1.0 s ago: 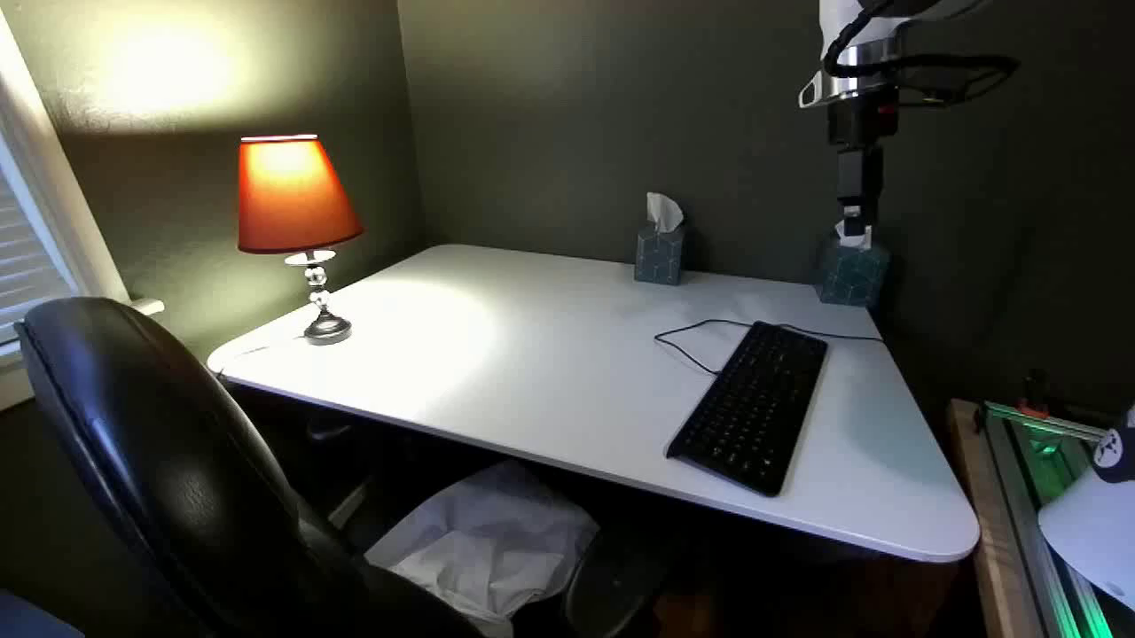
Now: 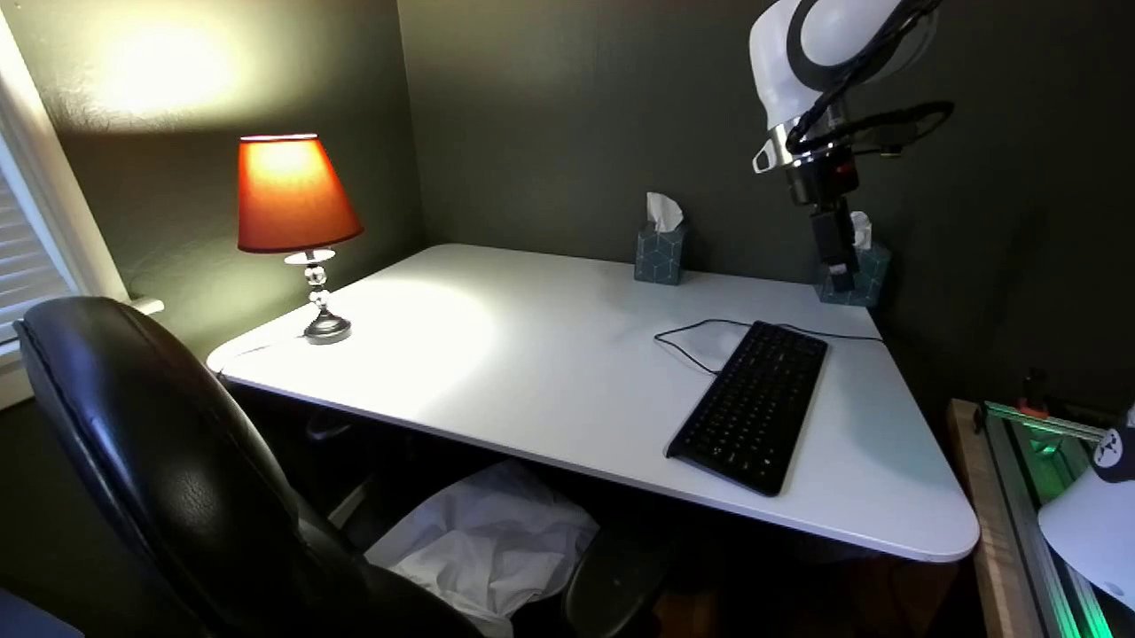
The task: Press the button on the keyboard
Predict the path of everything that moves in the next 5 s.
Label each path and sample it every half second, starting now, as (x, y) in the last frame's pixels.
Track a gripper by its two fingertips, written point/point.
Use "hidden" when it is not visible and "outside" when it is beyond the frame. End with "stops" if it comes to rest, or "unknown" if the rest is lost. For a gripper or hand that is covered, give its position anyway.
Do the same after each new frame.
gripper: (851, 273)/(847, 290) (837, 314)/(836, 335) (810, 342)/(808, 356) (794, 362)/(794, 363) (789, 367)/(789, 367) (762, 377)/(762, 377) (760, 384)/(760, 385) (757, 387)/(757, 387) stops

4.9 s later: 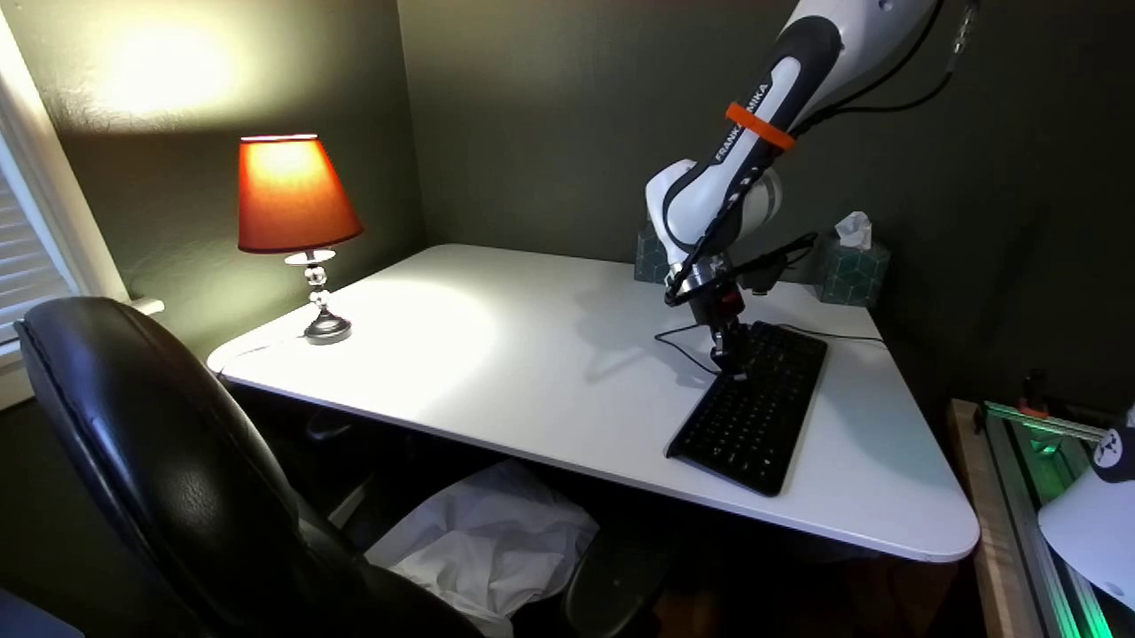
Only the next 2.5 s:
gripper: (750, 391)/(750, 391) (750, 390)/(750, 391) (748, 385)/(748, 385) (752, 373)/(748, 383) (758, 352)/(746, 375) (761, 332)/(746, 355)

